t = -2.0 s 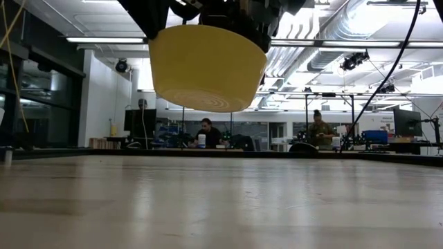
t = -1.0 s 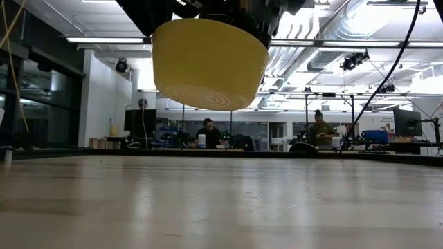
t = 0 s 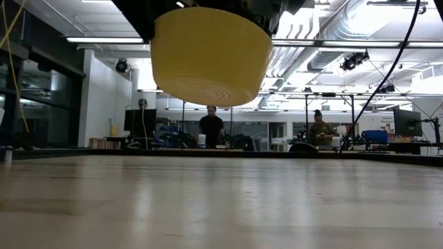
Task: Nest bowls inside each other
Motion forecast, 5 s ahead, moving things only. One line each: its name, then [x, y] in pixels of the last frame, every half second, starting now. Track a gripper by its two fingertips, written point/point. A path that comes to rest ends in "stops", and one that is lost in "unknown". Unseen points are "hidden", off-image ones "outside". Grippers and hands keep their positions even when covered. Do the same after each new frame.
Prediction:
yellow bowl: [211, 57] [206, 57] [202, 58] [194, 65] [186, 64] [168, 64] [140, 63] [100, 59] [38, 46] [0, 38] hidden
robot's left gripper: [162, 36]/[153, 32] [156, 32]/[156, 32] [154, 33]/[154, 33] [149, 34]/[149, 34] [143, 31]/[143, 31] [124, 32]/[124, 32] [92, 22]/[92, 22] [45, 14]/[45, 14] outside outside outside
robot's right gripper: [214, 73]/[214, 73] [210, 70]/[210, 70] [208, 65]/[209, 73] [207, 58]/[208, 73] [209, 52]/[209, 70] [214, 36]/[213, 57] [220, 25]/[218, 49] [219, 25]/[217, 49] [216, 18]/[215, 43] [207, 17]/[207, 42] [200, 10]/[200, 35]

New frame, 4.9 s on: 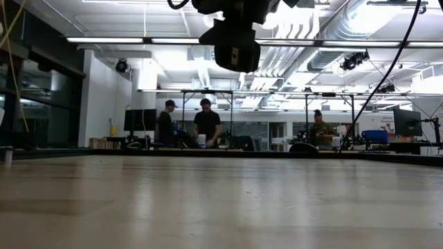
robot's left gripper: outside outside outside outside outside outside [90, 14]/[83, 14] outside outside outside outside
robot's right gripper: [200, 11]/[201, 36] [200, 6]/[200, 32] [198, 2]/[198, 29] [197, 3]/[197, 29] outside/[184, 20] outside outside outside outside outside outside

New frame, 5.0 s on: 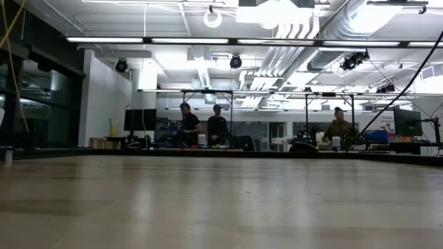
robot's left gripper: outside [75, 28]/[68, 25] [58, 34]/[50, 30] [59, 21]/[52, 16] outside outside outside outside outside outside outside
robot's right gripper: outside outside outside outside/[388, 10] outside outside outside outside outside outside [363, 59]/[364, 72]

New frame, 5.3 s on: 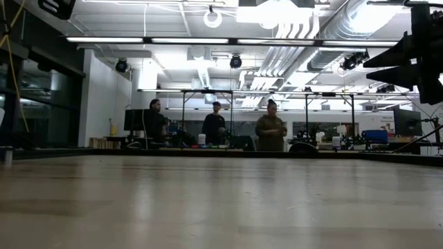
robot's left gripper: outside outside outside [20, 11]/[6, 5] outside outside outside outside stops
robot's right gripper: [364, 65]/[367, 74] [364, 60]/[363, 68] [366, 55]/[364, 64] stops

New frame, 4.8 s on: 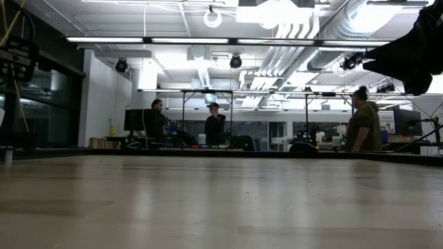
robot's right gripper: [366, 55]/[364, 64] [412, 15]/[393, 30] outside outside outside outside outside outside stops

